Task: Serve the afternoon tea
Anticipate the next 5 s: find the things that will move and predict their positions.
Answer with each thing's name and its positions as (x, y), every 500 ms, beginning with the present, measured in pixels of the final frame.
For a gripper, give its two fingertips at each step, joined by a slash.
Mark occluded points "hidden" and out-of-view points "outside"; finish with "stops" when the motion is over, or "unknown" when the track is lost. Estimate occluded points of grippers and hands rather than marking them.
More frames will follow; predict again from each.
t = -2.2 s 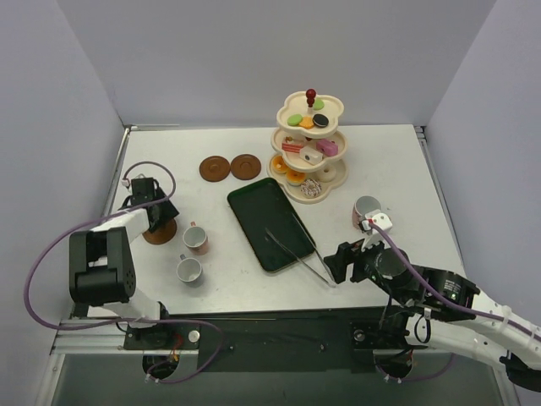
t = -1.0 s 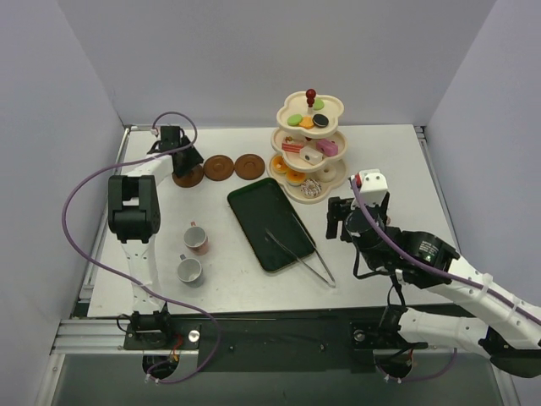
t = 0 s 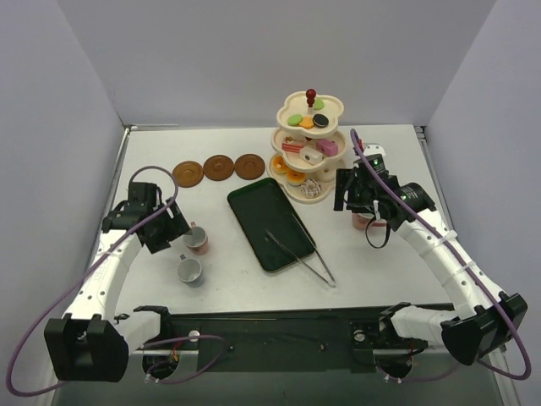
small pink mug: (196, 239) (196, 239) (199, 234) (200, 219) (198, 215) (195, 211) (194, 210) (194, 212) stops
left gripper: (167, 249)/(188, 230) (172, 255)/(191, 238) (184, 240)/(188, 236) (186, 222)/(189, 219) (183, 216)/(190, 213) (178, 210)/(190, 208) (176, 214)/(191, 208) (179, 223)/(191, 213) (183, 216)/(188, 214) (180, 210)/(186, 208) (181, 215)/(185, 212)

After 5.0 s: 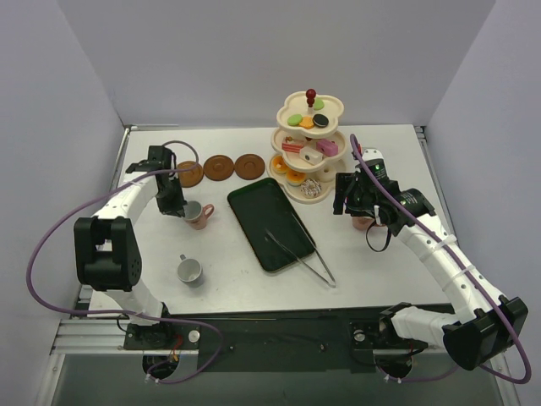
small pink mug: (197, 215) (191, 196) (184, 177) (179, 162) stops
left gripper: (181, 215)/(185, 212) (176, 197)/(180, 194) (170, 179)/(174, 175) (166, 165)/(169, 160) (167, 167)/(171, 163) (169, 167)/(172, 163) (169, 167)/(173, 163) (170, 167)/(173, 162) (169, 168)/(176, 161) (169, 169)/(178, 160) (168, 169)/(180, 160)

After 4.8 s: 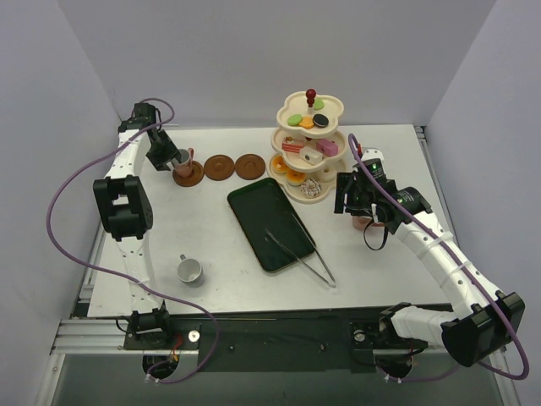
small grey-blue mug: (190, 271) (190, 271) (190, 271) (190, 271) (190, 271) (197, 264) (207, 227) (214, 226) (214, 225) (216, 222) (216, 215)
left gripper: (168, 169)/(180, 160) (168, 168)/(181, 160) (161, 158)/(177, 148) (167, 225)/(187, 215) (173, 274)/(188, 264) (182, 268)/(186, 265) (192, 226)/(197, 225) (196, 221)/(208, 223) (195, 233)/(211, 229) (202, 226)/(206, 223) (203, 213)/(206, 211)

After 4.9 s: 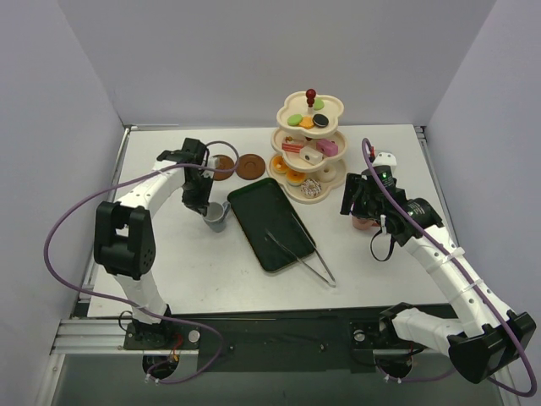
small grey-blue mug: (216, 216) (214, 212) (211, 170) (216, 151) (213, 158) stops
left gripper: (203, 213)/(206, 211) (200, 214)/(203, 211) (198, 177)/(201, 174) (204, 157)/(208, 154) (201, 161)/(205, 159) (201, 163)/(204, 160) (200, 164)/(204, 161) (201, 164)/(205, 162) (198, 164)/(208, 159) (192, 163)/(211, 155) (191, 159)/(210, 152)
right gripper: (343, 214)/(358, 217) (343, 214)/(358, 217) (344, 213)/(359, 216) (346, 212)/(361, 216) (347, 211)/(362, 215) (346, 211)/(361, 215) (346, 211)/(361, 215) (345, 211)/(360, 215) (345, 211)/(360, 215) (349, 210)/(364, 215) (361, 207)/(377, 217)

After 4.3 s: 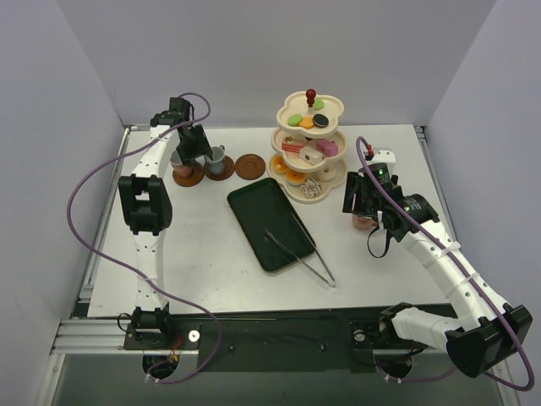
large pink mug: (368, 213) (368, 213) (368, 213) (367, 213) (361, 212) (330, 207) (284, 208) (280, 209) (278, 209) (266, 205) (237, 189)
left gripper: (193, 164)/(211, 156) (191, 160)/(210, 153) (190, 156)/(209, 149) (189, 164)/(207, 157) (195, 188)/(209, 181) (227, 198)/(240, 189) (258, 191)/(272, 182) (260, 194)/(271, 187) (262, 196)/(268, 192) (253, 195)/(257, 193) (224, 182)/(228, 180)
right gripper: (345, 211)/(360, 215) (357, 208)/(373, 216) (369, 204)/(386, 218) (374, 205)/(387, 219) (365, 211)/(369, 216) (342, 206)/(345, 209) (295, 202)/(299, 205) (290, 202)/(295, 205) (286, 202)/(291, 204) (291, 199)/(300, 202) (317, 193)/(335, 195)

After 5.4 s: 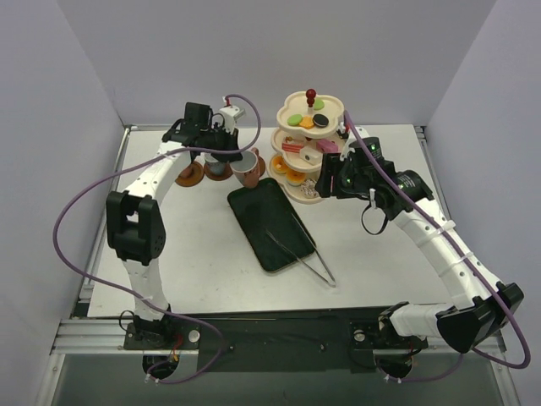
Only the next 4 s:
large pink mug: (246, 168) (247, 163) (247, 158) stops
left gripper: (234, 159)/(238, 157) (235, 154)/(239, 152) (235, 149)/(240, 148) (236, 147)/(240, 145) (236, 148)/(240, 146) (235, 150)/(240, 148) (235, 151)/(240, 150) (232, 150)/(247, 148) (228, 150)/(247, 146)
right gripper: (320, 195)/(337, 197) (322, 194)/(340, 196) (325, 192)/(342, 194) (327, 191)/(343, 194) (327, 191)/(344, 194) (328, 191)/(344, 194) (328, 191)/(345, 194) (328, 191)/(345, 194) (335, 191)/(351, 194)

